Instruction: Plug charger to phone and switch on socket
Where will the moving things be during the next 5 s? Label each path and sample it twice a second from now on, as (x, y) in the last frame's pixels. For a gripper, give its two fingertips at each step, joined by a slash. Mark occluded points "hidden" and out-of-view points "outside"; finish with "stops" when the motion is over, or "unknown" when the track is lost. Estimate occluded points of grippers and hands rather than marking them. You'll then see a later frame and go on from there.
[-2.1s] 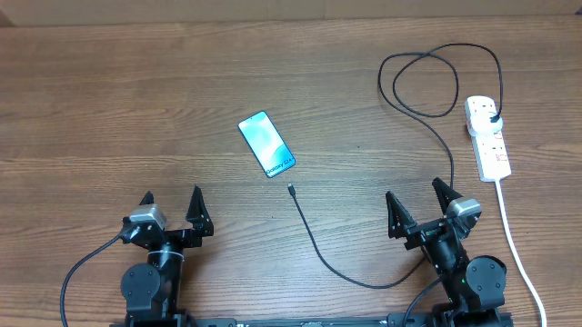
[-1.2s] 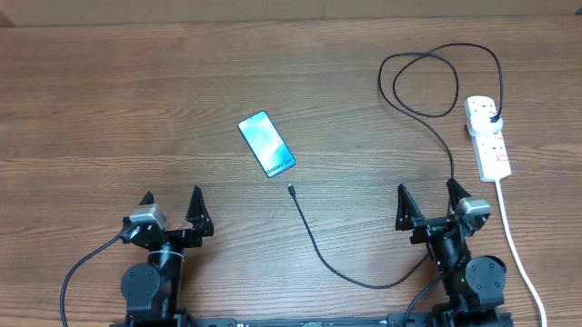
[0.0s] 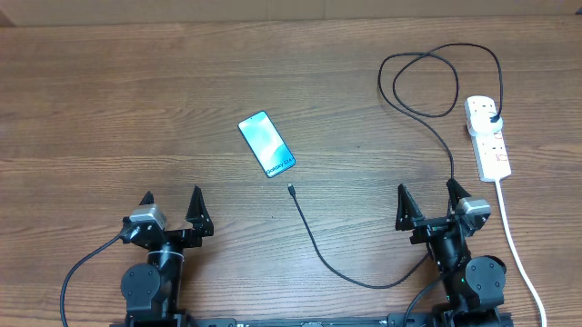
robot's left gripper: (151, 194)/(196, 189) (151, 194)/(196, 189) (151, 194)/(196, 189) (151, 194)/(196, 189) (156, 192)/(201, 189) (175, 193)/(217, 195) (183, 177)/(222, 174) (184, 151)/(223, 144) (186, 135)/(225, 127) (188, 134)/(222, 118) (217, 134)/(260, 117)

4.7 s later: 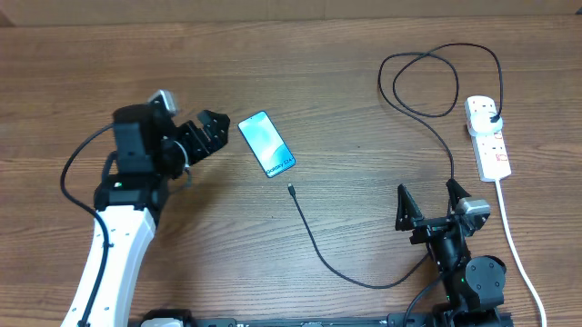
robot's left gripper: (196, 138)/(229, 119) (223, 122)/(265, 102) (253, 127)/(293, 113) (254, 147)/(291, 135) (249, 146)/(285, 133) (248, 154)/(284, 142) (250, 154)/(286, 141) (250, 154)/(286, 141) (251, 155)/(286, 141) (253, 157)/(281, 146) (253, 158)/(280, 146)

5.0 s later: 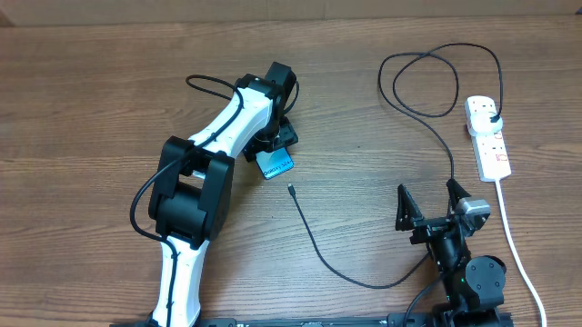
blue-screen smartphone: (267, 144) (267, 144) (268, 145) (270, 144) (271, 142) (276, 136) (281, 127) (282, 135) (282, 147) stops
robot's left gripper: (253, 158)/(280, 146) (253, 157)/(280, 146) (255, 158)/(282, 147) (256, 159)/(282, 147) (257, 156)/(284, 145) (265, 152)/(292, 140) (274, 141)/(300, 127) (287, 135)/(303, 125) (267, 146)/(302, 126) (267, 145)/(304, 131) (266, 157)/(301, 143)
robot's right gripper: (403, 187)/(448, 181) (403, 187)/(448, 181) (403, 187)/(448, 181) (403, 187)/(448, 181) (401, 188)/(445, 181) (387, 196)/(404, 192) (370, 196)/(390, 198) (310, 164)/(338, 166) (306, 161)/(338, 164) (343, 166)/(378, 167) (350, 174)/(386, 174)

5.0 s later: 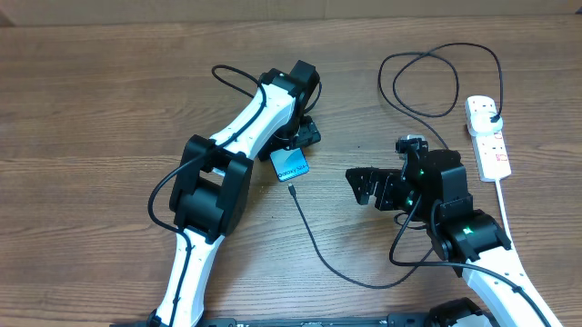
blue-screen smartphone: (283, 148) (283, 148) (284, 148) (285, 147) (288, 141) (300, 139) (312, 137) (323, 132) (358, 102) (396, 78) (360, 98)
robot's left gripper: (266, 157)/(301, 143) (266, 157)/(301, 143) (268, 156)/(298, 144) (269, 155)/(295, 144) (276, 151)/(300, 136) (293, 152)/(316, 136) (304, 149)/(326, 130) (316, 145)/(337, 124) (315, 130)/(342, 101) (274, 108)/(313, 100) (275, 132)/(305, 138)
robot's right gripper: (350, 174)/(386, 174) (349, 174)/(386, 174) (349, 174)/(386, 174) (349, 175)/(385, 175) (339, 169)/(373, 170) (316, 164)/(346, 161) (314, 159)/(344, 156) (325, 144)/(337, 143) (340, 135)/(340, 135) (404, 93)/(404, 93) (377, 118)/(377, 118)

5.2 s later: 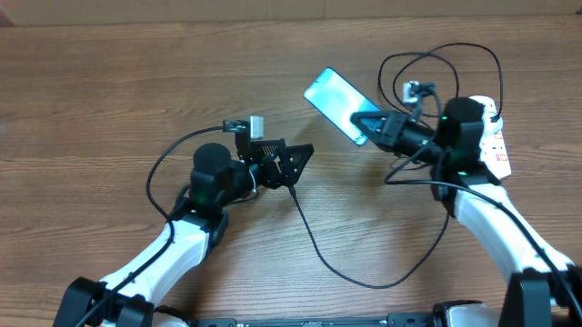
blue-screen smartphone: (343, 106) (304, 104) (293, 104) (288, 103) (285, 103) (284, 104) (283, 105) (264, 119) (263, 127) (263, 135) (263, 134)
robot's left gripper: (284, 144)/(312, 149) (285, 125)/(310, 128) (278, 113)/(300, 110) (281, 112)/(296, 108) (282, 110)/(289, 106) (282, 110)/(287, 107) (282, 110)/(283, 110) (259, 129)/(259, 129) (250, 130)/(250, 129) (255, 135)/(255, 135) (255, 134)/(255, 133)
robot's right gripper: (352, 117)/(352, 117) (313, 117)/(313, 117) (304, 117)/(304, 117) (299, 117)/(299, 118) (299, 115)/(299, 115) (297, 117)/(297, 117) (292, 123)/(301, 126) (336, 126)/(350, 127) (347, 156)/(374, 153) (329, 188)/(365, 173) (312, 202)/(350, 181)

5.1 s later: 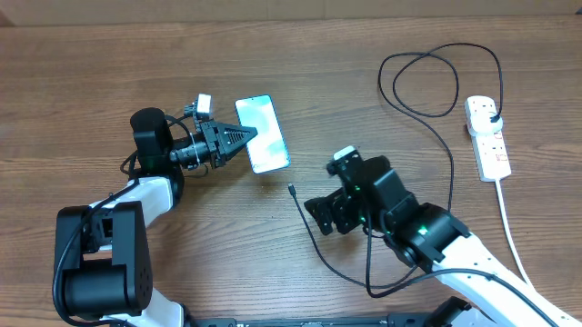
blue-screen smartphone: (263, 134) (250, 129) (248, 128) (248, 128) (248, 128) (247, 126) (246, 125) (245, 126) (246, 125) (247, 120) (233, 115)
robot's left gripper: (254, 133)/(254, 132) (242, 128)/(242, 128) (240, 127)/(240, 127) (240, 127)/(240, 127) (240, 127)/(240, 127) (238, 125)/(238, 124) (237, 124)/(237, 124) (234, 124)/(234, 123) (242, 123)/(242, 122) (237, 118)/(237, 118) (224, 114)/(224, 114)
robot's right gripper: (309, 205)/(346, 183) (304, 201)/(333, 181) (291, 199)/(317, 179) (293, 199)/(316, 180) (286, 203)/(303, 186) (286, 200)/(301, 186) (296, 191)/(297, 191) (305, 190)/(305, 190) (290, 179)/(290, 179) (293, 179)/(324, 162) (303, 175)/(331, 158)

